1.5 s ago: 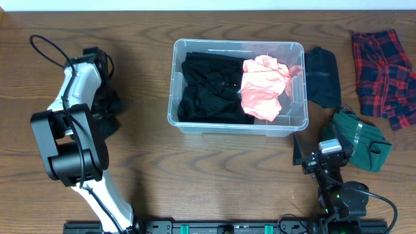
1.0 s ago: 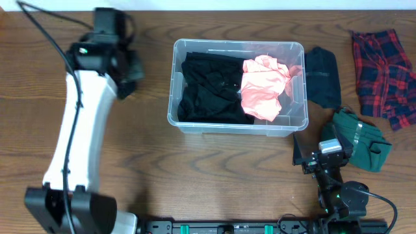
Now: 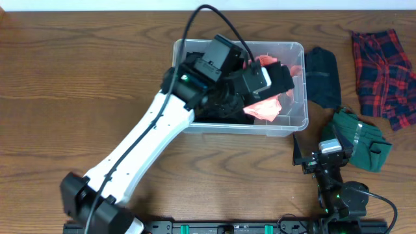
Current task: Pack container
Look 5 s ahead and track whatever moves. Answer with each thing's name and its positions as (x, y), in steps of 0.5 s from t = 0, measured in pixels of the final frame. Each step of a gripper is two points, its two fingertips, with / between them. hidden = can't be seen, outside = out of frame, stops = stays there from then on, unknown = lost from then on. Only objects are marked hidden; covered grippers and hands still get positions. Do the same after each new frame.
black taped garment bundle: (268, 82) (269, 91) (270, 100) (271, 109) (271, 109) (270, 112) stops
robot's left gripper: (243, 95)/(243, 96) (253, 103)/(254, 104) (250, 97)/(256, 114) (262, 101)/(263, 102) (264, 98)/(265, 99) (253, 122)/(254, 122) (260, 110)/(261, 110) (272, 115)/(272, 115) (267, 125)/(268, 125) (268, 98)/(269, 98) (249, 109)/(250, 109)

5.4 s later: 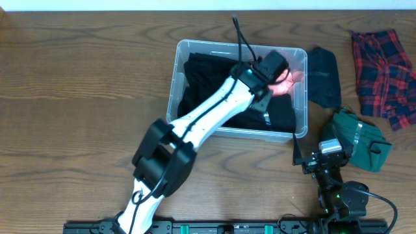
robot's left gripper: (250, 96)/(251, 97) (174, 51)/(175, 50) (109, 72)/(120, 68) (73, 86)/(103, 69) stops
robot's right gripper: (294, 134)/(331, 126) (294, 134)/(331, 126) (294, 134)/(331, 126) (294, 134)/(331, 126) (293, 134)/(330, 126) (310, 137)/(348, 139) (307, 147)/(307, 147) (306, 157)/(306, 157) (300, 141)/(300, 141) (296, 139)/(296, 139) (350, 129)/(350, 129)

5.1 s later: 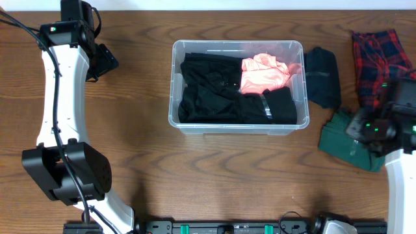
robot's right gripper: (361, 130)/(363, 131) (362, 144)/(374, 161) (350, 144)/(361, 172) (358, 140)/(367, 169) (351, 144)/(361, 174) (352, 136)/(361, 167) (352, 138)/(365, 168) (347, 144)/(366, 171) (359, 147)/(380, 175) (366, 141)/(385, 168) (363, 134)/(381, 160)

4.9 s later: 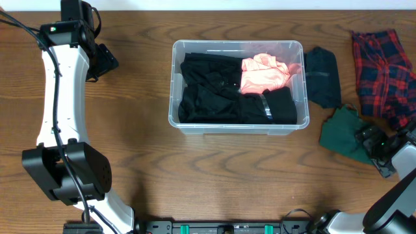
green folded garment: (351, 136) (352, 131) (362, 110) (340, 68) (259, 41) (213, 56) (208, 67) (210, 69) stops
robot's right gripper: (362, 137)/(381, 163) (364, 137)/(373, 149) (369, 142)/(370, 143) (357, 61)/(358, 61) (261, 30)/(262, 30) (218, 60)/(219, 60) (223, 68)/(224, 68) (216, 58)/(241, 56) (219, 47)/(231, 43) (215, 62)/(225, 58) (215, 66)/(226, 63)

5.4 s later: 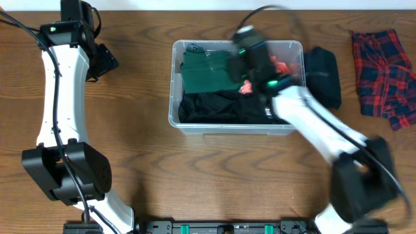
navy folded garment: (322, 77) (322, 77) (322, 77) (322, 77) (322, 78) (331, 70) (340, 62) (312, 47) (282, 62) (269, 71) (269, 72)
robot's right gripper: (233, 56)/(251, 51) (327, 59)/(350, 64) (324, 82)/(348, 89) (321, 84)/(342, 91) (323, 85)/(343, 91) (325, 87)/(327, 87) (339, 75)/(340, 75) (325, 55)/(325, 55) (278, 71)/(278, 71) (270, 80)/(277, 81) (267, 60)/(296, 59)

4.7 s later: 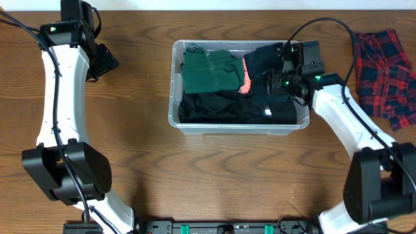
red plaid garment: (385, 78) (385, 78) (385, 78) (385, 78) (385, 78) (385, 78) (385, 78) (384, 79) (371, 74) (351, 69) (350, 69)
robot's right gripper: (264, 78)/(281, 79) (276, 56)/(292, 54) (272, 75)/(275, 75) (274, 63)/(279, 62) (367, 54)/(367, 54) outside outside (401, 104)/(401, 104) (360, 93)/(360, 93) (328, 55)/(329, 56) (358, 52)/(358, 52)

